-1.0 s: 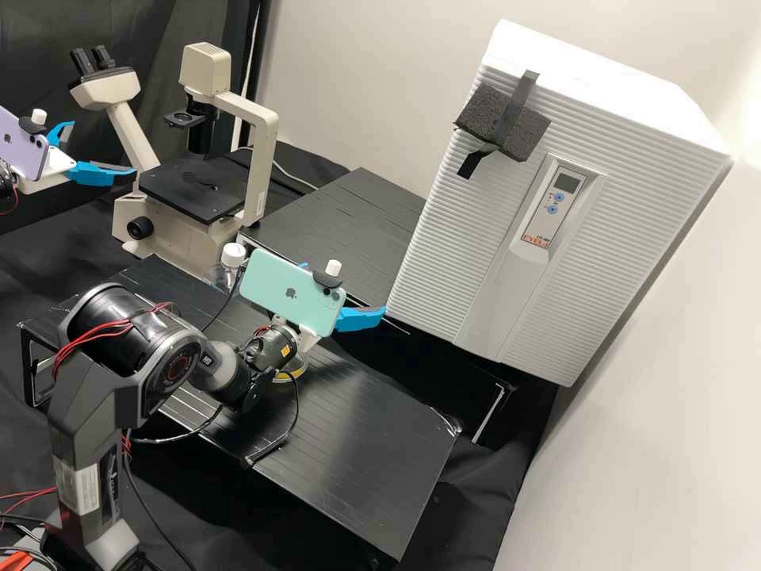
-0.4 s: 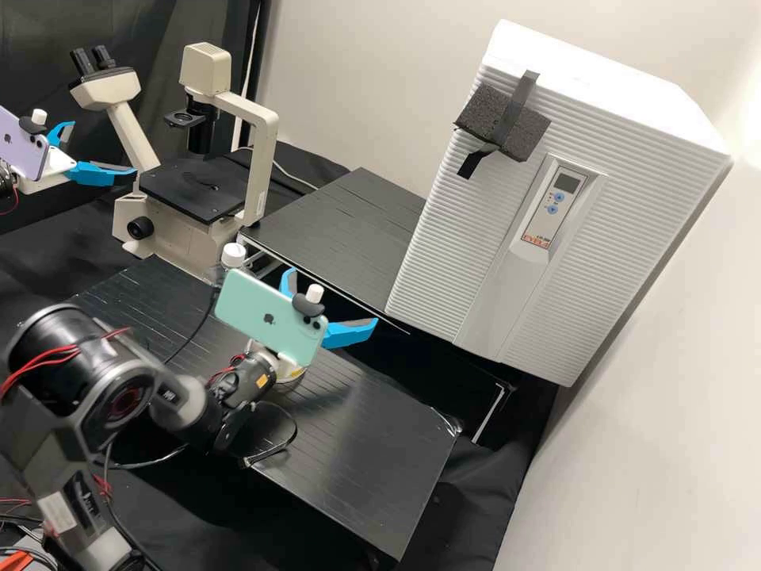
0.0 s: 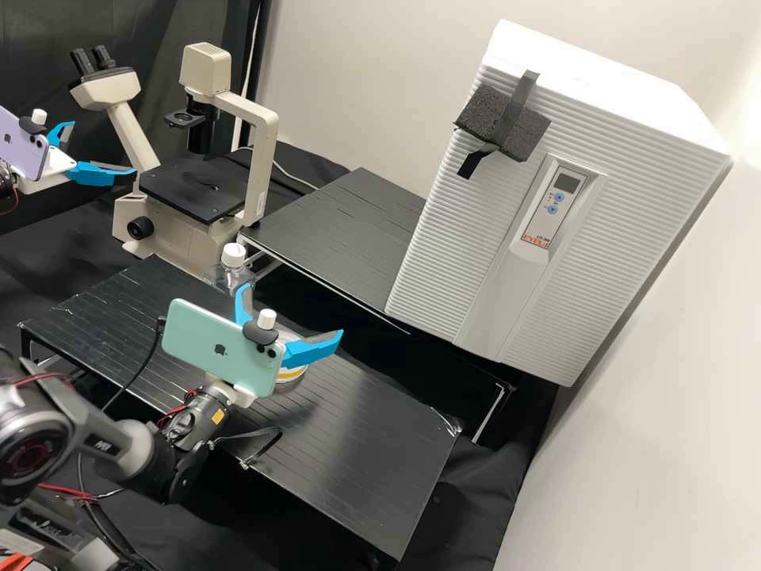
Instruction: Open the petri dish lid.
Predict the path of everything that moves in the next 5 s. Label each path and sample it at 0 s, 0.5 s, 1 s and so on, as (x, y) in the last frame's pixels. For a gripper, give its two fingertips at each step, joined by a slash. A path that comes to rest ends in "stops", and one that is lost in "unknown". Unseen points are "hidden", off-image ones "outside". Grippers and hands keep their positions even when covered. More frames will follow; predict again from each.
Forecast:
clear petri dish lid: (278, 353) (278, 353) (278, 353) (278, 353) (278, 353) (278, 353) (278, 353) (278, 353) (278, 353) (283, 354) (308, 357)
robot's right gripper: (334, 339)/(246, 294) (317, 333)/(221, 298) (326, 360)/(236, 322) (322, 368)/(232, 332) (322, 370)/(232, 333) (322, 370)/(232, 333) (325, 373)/(235, 331) (315, 362)/(248, 332) (315, 363)/(249, 333) (315, 364)/(249, 333) (305, 348)/(235, 321)

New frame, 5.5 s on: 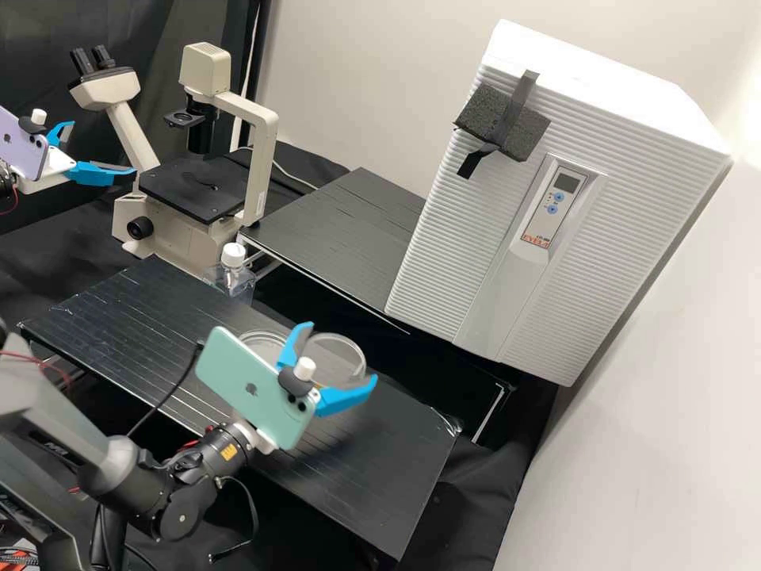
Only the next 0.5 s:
clear petri dish lid: (333, 360) (342, 390)
robot's right gripper: (361, 382)/(302, 333) (384, 437)/(313, 363)

